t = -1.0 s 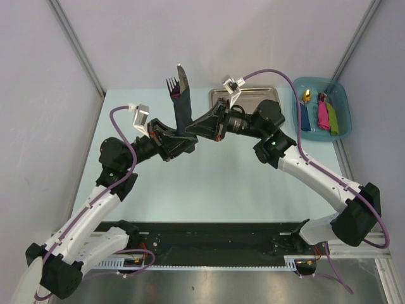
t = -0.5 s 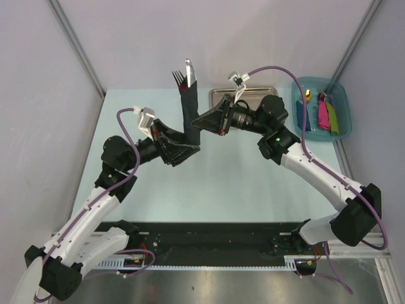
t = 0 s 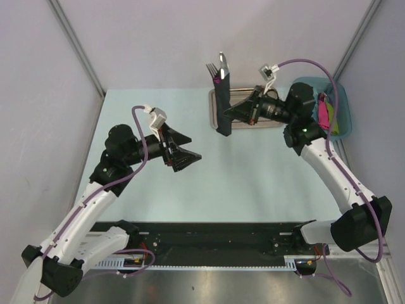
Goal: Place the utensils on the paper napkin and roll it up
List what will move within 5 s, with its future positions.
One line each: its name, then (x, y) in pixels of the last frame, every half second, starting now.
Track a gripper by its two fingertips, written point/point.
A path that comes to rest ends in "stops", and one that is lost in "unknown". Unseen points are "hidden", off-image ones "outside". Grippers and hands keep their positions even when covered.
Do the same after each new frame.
dark napkin roll with utensils: (222, 97) (281, 92) (313, 94) (316, 105) (315, 108) (311, 110) (310, 113) stops
robot's left gripper: (192, 140)/(201, 155) (192, 145)/(201, 162) (195, 146)/(203, 162) (198, 146)/(207, 157) (202, 143)/(210, 152) (203, 142)/(212, 150) (203, 141)/(212, 148) (204, 141)/(213, 147) stops
robot's right gripper: (225, 111)/(225, 111) (291, 99)/(291, 99) (315, 106)/(315, 106) (317, 110)/(317, 110) (315, 115)/(315, 115) (313, 117)/(313, 117) (310, 117)/(311, 117) (310, 115)/(316, 116) (309, 113)/(316, 114) (310, 109)/(315, 110) (312, 116)/(313, 116)

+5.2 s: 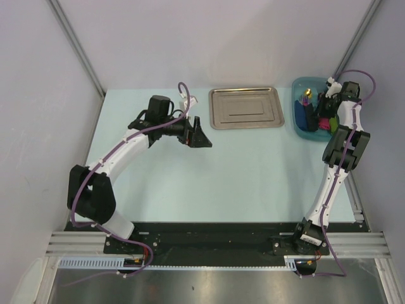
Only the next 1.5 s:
robot's left gripper: (202, 139)/(211, 144) (193, 131)/(205, 137) (163, 102)/(180, 107) (143, 133)/(163, 139)
robot's right gripper: (312, 116)/(313, 116) (312, 109)/(318, 110) (297, 78)/(316, 77) (250, 143)/(267, 137)

